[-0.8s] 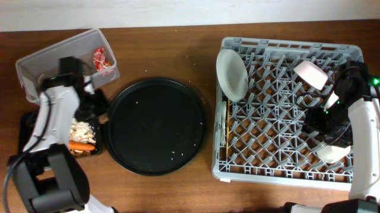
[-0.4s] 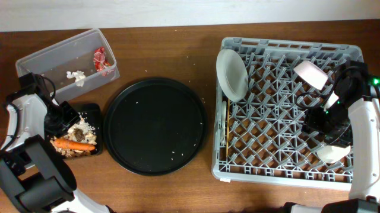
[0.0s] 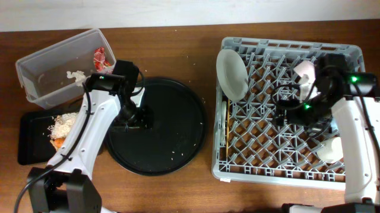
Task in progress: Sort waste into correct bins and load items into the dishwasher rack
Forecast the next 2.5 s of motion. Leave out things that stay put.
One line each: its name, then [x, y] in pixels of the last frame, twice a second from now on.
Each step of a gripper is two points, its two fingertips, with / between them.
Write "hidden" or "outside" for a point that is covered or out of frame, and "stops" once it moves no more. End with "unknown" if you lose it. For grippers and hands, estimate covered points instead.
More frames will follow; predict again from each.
robot's left gripper: [131, 123]/[154, 122] [104, 142]/[138, 145] [104, 143]/[138, 146] [103, 143]/[138, 146] [92, 130]/[126, 129] [99, 136]/[130, 134]
robot's right gripper: [275, 122]/[306, 130] [286, 144]/[323, 144] [276, 134]/[311, 129] [261, 131]/[291, 126] stops

